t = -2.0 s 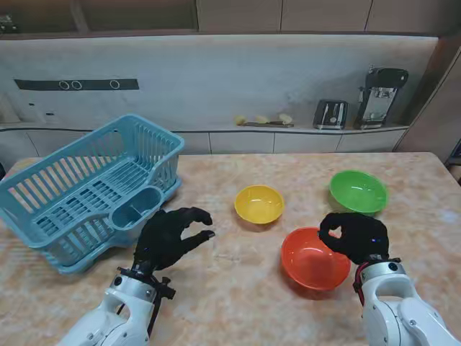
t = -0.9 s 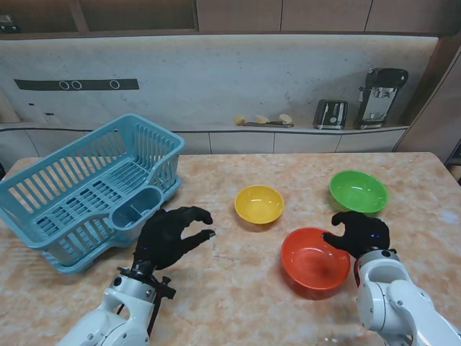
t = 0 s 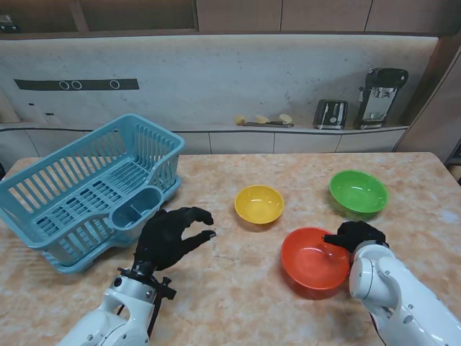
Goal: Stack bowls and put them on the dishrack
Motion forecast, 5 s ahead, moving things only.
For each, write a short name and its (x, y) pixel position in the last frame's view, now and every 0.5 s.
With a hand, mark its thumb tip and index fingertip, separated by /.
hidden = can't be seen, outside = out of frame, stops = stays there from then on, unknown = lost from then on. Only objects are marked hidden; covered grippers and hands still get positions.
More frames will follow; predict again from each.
red bowl: (316, 259) (317, 254) (322, 259) (320, 262) (303, 258) (267, 261) (243, 269) (236, 277) stops
right hand: (323, 238)/(339, 233) (326, 245)/(333, 231) (330, 244)/(331, 228) (331, 240)/(329, 226) (316, 236)/(313, 221) (278, 237)/(275, 223) (252, 243)/(248, 230) (243, 249)/(240, 238) (243, 248)/(244, 240) (247, 245)/(251, 239) (263, 238)/(267, 232)

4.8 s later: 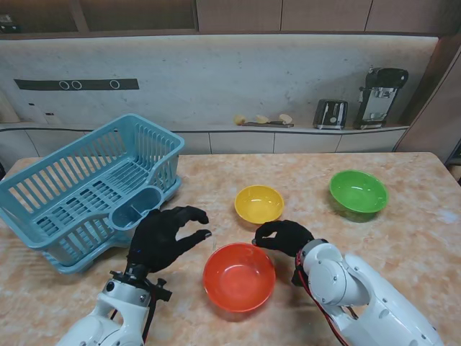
right hand: (253, 242)/(256, 237) (278, 231)/(282, 224) (304, 221)/(309, 212) (320, 218)/(328, 202) (329, 216)/(338, 196) (335, 214)/(345, 194) (336, 216)/(345, 197) (340, 214)/(344, 197) (343, 213)/(344, 198) (342, 214)/(343, 198) (339, 211)/(338, 193)

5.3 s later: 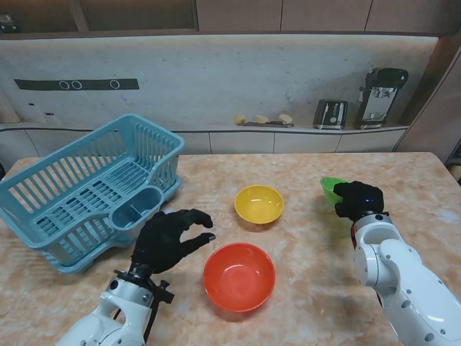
green bowl: (349, 196) (328, 188) (301, 194) (276, 215) (258, 236) (247, 252) (244, 259) (242, 264) (241, 268) (240, 277) (242, 277)
right hand: (336, 208)/(334, 190) (320, 205)/(317, 188) (297, 213)/(293, 198) (277, 237)/(272, 222) (265, 257)/(258, 244) (255, 272)/(248, 259) (254, 280)/(246, 268) (254, 285)/(244, 275) (254, 290)/(243, 281) (251, 298)/(244, 284) (253, 286)/(250, 272)

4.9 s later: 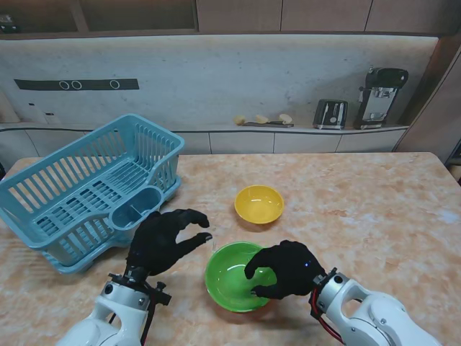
yellow bowl: (259, 205) (259, 205) (259, 205) (259, 205) (259, 205) (259, 205) (262, 208) (271, 216) (279, 217) (283, 211) (273, 218)
right hand: (251, 291)/(248, 277) (262, 259)/(263, 246) (267, 227)/(275, 212) (272, 212)/(284, 192) (273, 208)/(286, 192) (270, 208)/(283, 197) (276, 211)/(283, 197) (284, 210)/(285, 196) (291, 206)/(290, 193) (296, 200)/(295, 186) (283, 202)/(280, 188)

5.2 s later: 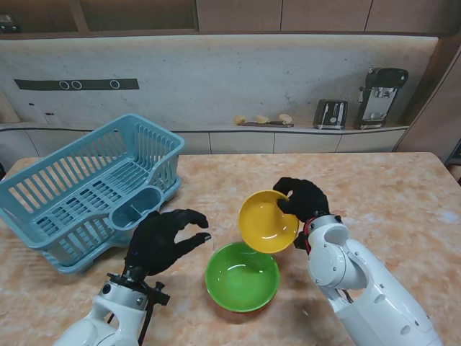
yellow bowl: (269, 221) (254, 245) (247, 256) (246, 260) (244, 270) (243, 278) stops
left hand: (210, 236)/(207, 226) (210, 236)/(207, 226) (210, 237)/(206, 226) (209, 237)/(205, 227) (210, 238)/(206, 227) (218, 239)/(215, 229) (229, 241)/(227, 231) (240, 244)/(238, 230) (251, 250)/(248, 229) (251, 260)/(242, 229) (249, 270)/(235, 237)
right hand: (277, 203)/(274, 189) (258, 221)/(251, 210) (247, 232)/(239, 222) (242, 235)/(233, 229) (236, 236)/(231, 228) (239, 234)/(240, 224) (258, 236)/(260, 226) (281, 239)/(285, 228) (300, 239)/(306, 229) (303, 239)/(309, 229) (299, 238)/(304, 229)

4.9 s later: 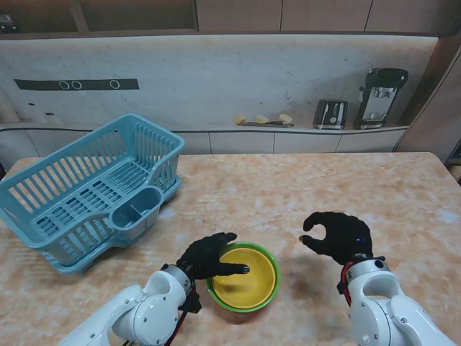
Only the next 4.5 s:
red bowl: (243, 278) (243, 279) (245, 281) (247, 284) (249, 292) (246, 296) hidden hidden hidden hidden
green bowl: (243, 277) (244, 278) (245, 280) (247, 283) (249, 290) (245, 291) (241, 280) (243, 262) (239, 243) (224, 216)
yellow bowl: (243, 278) (244, 278) (246, 281) (248, 283) (247, 289) (242, 287) (239, 276) (241, 260) (237, 241) (221, 215)
left hand: (249, 270)/(236, 236) (247, 274)/(233, 241) (244, 278)/(231, 245) (241, 280)/(230, 249) (235, 285)/(234, 253) (232, 276)/(235, 250) (231, 256)/(234, 239) (233, 238)/(235, 222) (227, 219)/(227, 203) (208, 193)/(206, 178)

